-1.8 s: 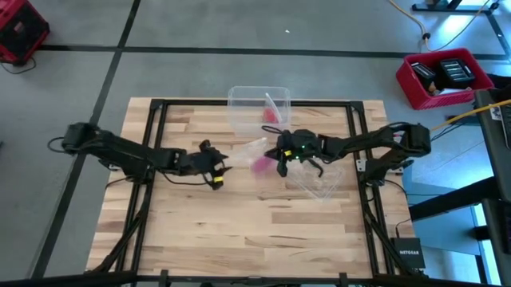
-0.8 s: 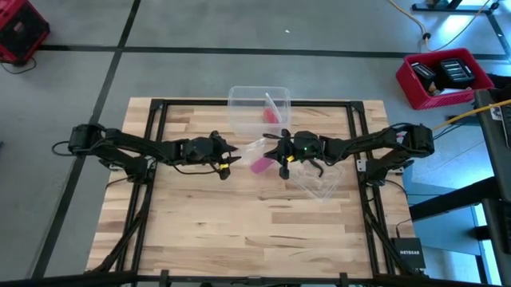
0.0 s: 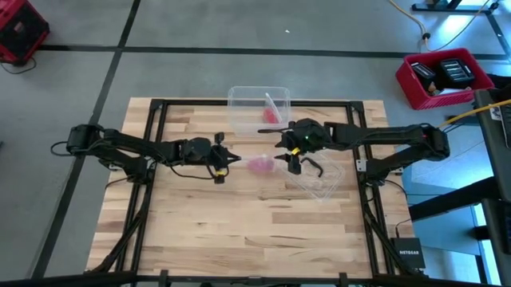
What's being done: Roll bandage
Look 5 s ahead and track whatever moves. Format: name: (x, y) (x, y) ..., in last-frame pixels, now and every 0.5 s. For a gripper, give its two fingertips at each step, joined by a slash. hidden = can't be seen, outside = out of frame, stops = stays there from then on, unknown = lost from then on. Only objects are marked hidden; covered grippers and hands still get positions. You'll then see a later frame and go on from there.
clear bag with pink bandage roll: (259, 163) (254, 172) (254, 172) (254, 144) (254, 109) (257, 87) (253, 92) (248, 104) (252, 110) (255, 112) (255, 112)
robot's left gripper: (241, 159)/(241, 159) (241, 159)/(241, 159) (242, 158)/(242, 158) (242, 158)/(242, 159) (227, 143)/(228, 151) (219, 138)/(221, 146) stops
robot's right gripper: (275, 158)/(276, 148) (260, 163)/(261, 153) (257, 168)/(258, 159) (257, 160)/(257, 159) (262, 122)/(262, 121) (262, 84)/(263, 84) (252, 92)/(253, 92) (249, 106)/(250, 105) (257, 104)/(258, 104) (266, 111)/(267, 111) (264, 114)/(265, 113)

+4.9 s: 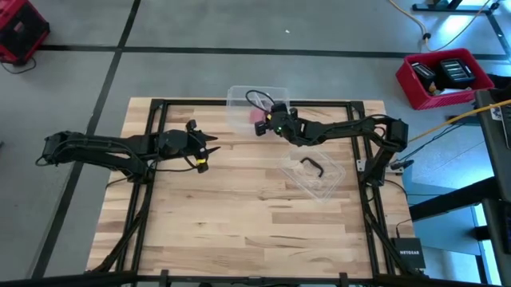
clear lid with black handle: (313, 171) (313, 171) (313, 171) (313, 172) (312, 173) (296, 185) stops
robot's left gripper: (218, 139)/(220, 147) (218, 139)/(220, 147) (217, 139)/(220, 147) (229, 153)/(231, 160) (240, 172)/(242, 179) (246, 189)/(247, 195) (260, 189)/(260, 196) (271, 187)/(269, 194) stops
robot's right gripper: (265, 113)/(266, 113) (263, 113)/(267, 111) (272, 105)/(278, 100) (300, 154)/(303, 147) (310, 176)/(314, 170) (289, 191)/(292, 185) (305, 167)/(309, 161) (306, 175)/(309, 171) (304, 174)/(307, 171) (303, 170)/(308, 161) (301, 179)/(305, 172)

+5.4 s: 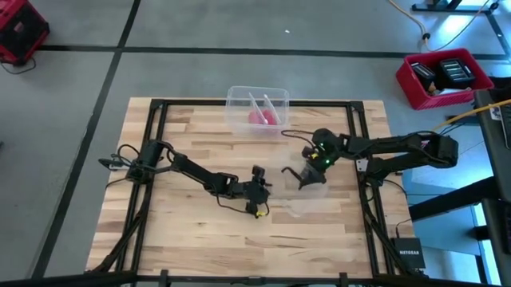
clear lid with black handle: (294, 182) (293, 177) (293, 164) (295, 160) (297, 167) (298, 170) (293, 168) (286, 167) (282, 166) (279, 166) (275, 164)
robot's left gripper: (271, 186)/(269, 193) (271, 185)/(270, 192) (271, 183)/(271, 190) (270, 181)/(272, 189) (269, 184)/(271, 192) (269, 183)/(271, 191) (273, 185)/(276, 192) (280, 173)/(284, 178) (282, 173)/(286, 178) (282, 168)/(286, 173) (281, 167)/(285, 171)
robot's right gripper: (299, 183)/(298, 177) (296, 181)/(297, 177) (297, 165)/(298, 162) (303, 160)/(303, 157) (300, 175)/(300, 171) (299, 172)/(300, 169) (297, 167)/(297, 165) (292, 168)/(293, 166) stops

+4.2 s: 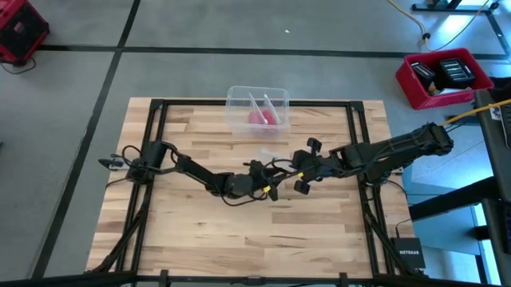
clear lid with black handle: (280, 166) (278, 166) (273, 163) (269, 161) (264, 159) (246, 117) (235, 97) (241, 97) (247, 100) (249, 104) (251, 107)
robot's left gripper: (283, 170)/(287, 175) (280, 167)/(285, 171) (282, 169)/(284, 171) (281, 174)/(282, 175) (262, 162)/(262, 163) (237, 122)/(238, 124) (224, 105)/(224, 107) (226, 94)/(226, 96) (242, 97)/(242, 98) (250, 103)/(250, 105) (253, 107)/(253, 109)
robot's right gripper: (290, 166)/(291, 164) (289, 168)/(290, 166) (288, 169)/(289, 167) (297, 174)/(299, 164) (315, 153)/(319, 143) (307, 155)/(311, 145) (300, 129)/(306, 121) (286, 122)/(290, 115) (280, 123)/(284, 116) stops

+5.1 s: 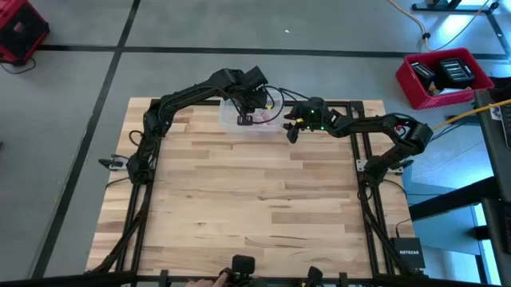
robot's left gripper: (252, 107)/(252, 109) (252, 102)/(251, 110) (245, 93)/(245, 100) (226, 112)/(226, 113) (213, 126)/(214, 126) (207, 135)/(207, 135) (206, 143)/(206, 143) (200, 151)/(200, 151) stops
robot's right gripper: (279, 124)/(283, 117) (280, 124)/(284, 117) (292, 119)/(296, 111) (292, 123)/(294, 117) (289, 147)/(289, 146) (306, 159)/(306, 159) (313, 158)/(313, 157) (314, 159)/(314, 158) stops

